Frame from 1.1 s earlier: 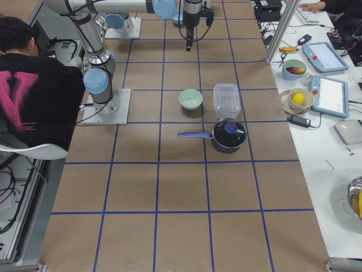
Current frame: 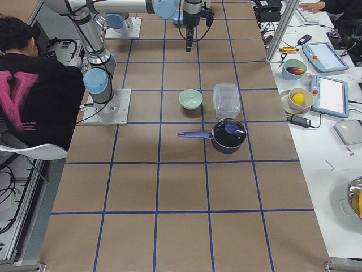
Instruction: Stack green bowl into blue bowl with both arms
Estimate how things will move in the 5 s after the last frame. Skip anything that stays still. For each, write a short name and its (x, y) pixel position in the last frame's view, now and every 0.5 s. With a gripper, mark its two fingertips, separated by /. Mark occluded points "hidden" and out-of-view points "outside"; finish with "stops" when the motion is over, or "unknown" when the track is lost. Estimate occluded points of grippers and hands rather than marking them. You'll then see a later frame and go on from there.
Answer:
green bowl: (191, 99) (191, 99) (191, 99) (191, 99) (191, 99) (191, 99) (191, 99) (189, 99) (188, 100) (190, 94) (192, 89)
blue bowl: (179, 18) (179, 18) (179, 18) (179, 18) (179, 18) (179, 18) (180, 18) (186, 27) (192, 39) hidden hidden
left gripper: outside outside outside outside outside (180, 22)/(180, 20) (181, 24)/(182, 22) (187, 33)/(187, 31) (193, 45)/(193, 43) (198, 42)/(198, 39) (203, 38)/(203, 36)
right gripper: (188, 52)/(189, 48) (188, 52)/(189, 48) (188, 52)/(189, 49) (188, 57)/(189, 54) (193, 80)/(193, 77) (194, 100)/(194, 96) (191, 112)/(191, 107) (190, 112)/(190, 109) (189, 112)/(189, 109) (191, 106)/(192, 104) (194, 101)/(194, 98)

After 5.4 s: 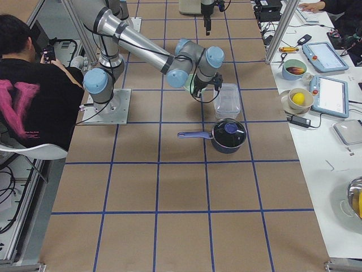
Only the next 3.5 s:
green bowl: (194, 84) (201, 59) (202, 53) (202, 50) (202, 53) stops
right gripper: (196, 96)/(196, 94) (198, 68)/(199, 65) (199, 60)/(200, 58) (200, 56)/(201, 55) (202, 59)/(202, 57) (197, 58)/(198, 55) (191, 55)/(192, 52) (185, 52)/(186, 49)

